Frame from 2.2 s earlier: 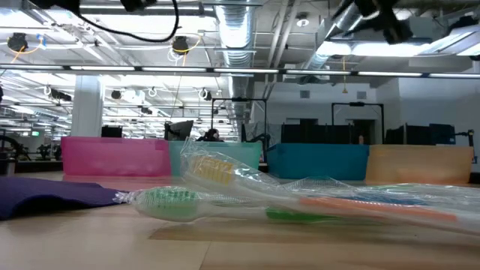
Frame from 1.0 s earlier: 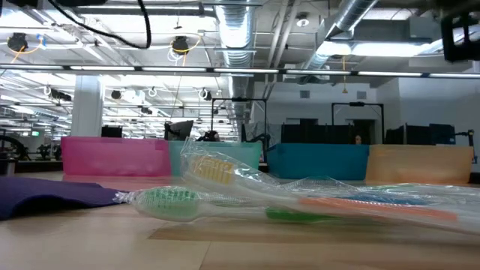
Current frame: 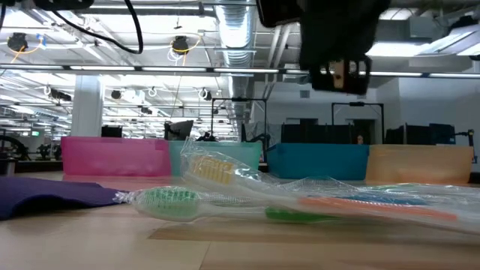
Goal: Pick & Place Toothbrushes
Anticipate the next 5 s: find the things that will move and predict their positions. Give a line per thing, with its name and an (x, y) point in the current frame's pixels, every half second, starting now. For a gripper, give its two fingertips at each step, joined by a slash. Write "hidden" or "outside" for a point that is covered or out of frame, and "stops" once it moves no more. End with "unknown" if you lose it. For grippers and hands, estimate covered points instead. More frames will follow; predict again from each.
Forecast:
wrapped pale green toothbrush: (390, 189) (390, 189) (390, 189) (390, 189) (390, 189) (390, 189) (391, 189) (379, 188) (323, 131) (312, 90) (348, 94)
wrapped blue toothbrush: (375, 198) (375, 198) (375, 198) (375, 198) (375, 198) (375, 198) (382, 199) (386, 200) stops
robot's right gripper: (306, 63)/(306, 64) (363, 89)/(362, 98) (366, 129)/(358, 146) (373, 146)/(360, 162) (367, 151)/(357, 160) (365, 146)/(352, 159) (385, 198)/(369, 201) (365, 200)/(365, 200) (308, 157)/(309, 159) (294, 74)/(295, 75) (344, 98)/(346, 98)

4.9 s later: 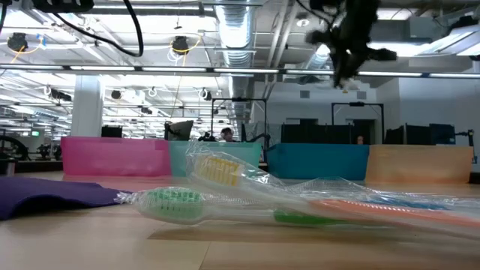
wrapped pale green toothbrush: (340, 85) (381, 131) (401, 140) hidden hidden hidden hidden hidden hidden hidden hidden
robot's right gripper: (335, 86)/(337, 87) (377, 132)/(379, 132) (412, 148)/(413, 148) (427, 167)/(429, 167) (415, 169)/(434, 166) (376, 133)/(395, 134) (344, 91)/(355, 99) (319, 34)/(325, 51) outside outside outside

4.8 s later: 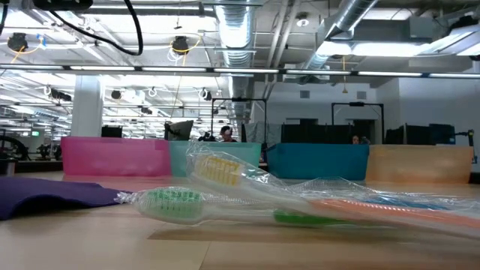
wrapped orange toothbrush: (336, 202) (336, 202) (336, 202) (358, 194) (366, 194) (366, 194) (366, 194) (371, 194) (374, 191) (374, 188) (375, 184)
wrapped green toothbrush: (274, 213) (274, 213) (274, 213) (301, 211) (306, 210) (306, 210) (306, 210) (311, 210) (310, 211) (305, 212) (300, 213)
robot's right gripper: outside outside outside/(469, 139) (429, 213)/(420, 216) (400, 109)/(392, 122) (415, 166)/(394, 168) (428, 166)/(398, 168) (419, 164)/(392, 166) outside/(444, 208) outside outside

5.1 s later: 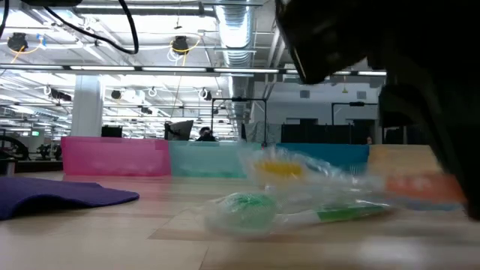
wrapped orange toothbrush: (375, 183) (355, 133) (307, 74) (296, 94) (296, 135) hidden hidden hidden hidden hidden hidden
robot's right gripper: outside (399, 159)/(399, 160) (289, 69)/(290, 69) (293, 96)/(294, 96) (293, 143)/(293, 143) (306, 158)/(307, 158) (306, 159)/(307, 159) (319, 166)/(319, 166) (312, 173)/(314, 174) (293, 163)/(303, 165) (282, 131)/(293, 135)

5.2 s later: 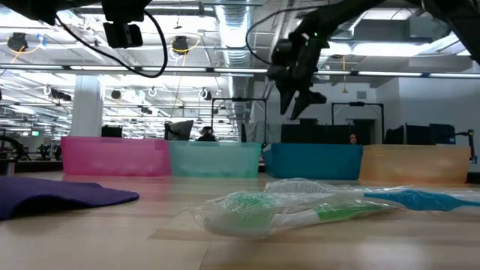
robot's right gripper: (281, 115)/(291, 120) (286, 90)/(294, 98) (256, 50)/(265, 59) outside outside outside outside (478, 26)/(466, 36) outside/(448, 77) outside outside

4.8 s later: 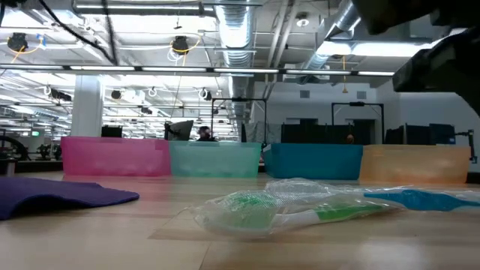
wrapped green toothbrush: (297, 214) (297, 214) (297, 214) (318, 210) stops
wrapped blue toothbrush: (383, 197) (383, 197) (383, 197) (390, 196) (395, 198) stops
robot's right gripper: outside outside outside outside/(474, 211) outside/(475, 153) (456, 49)/outside (322, 114)/(395, 115) outside/(228, 26) outside outside outside/(174, 2)

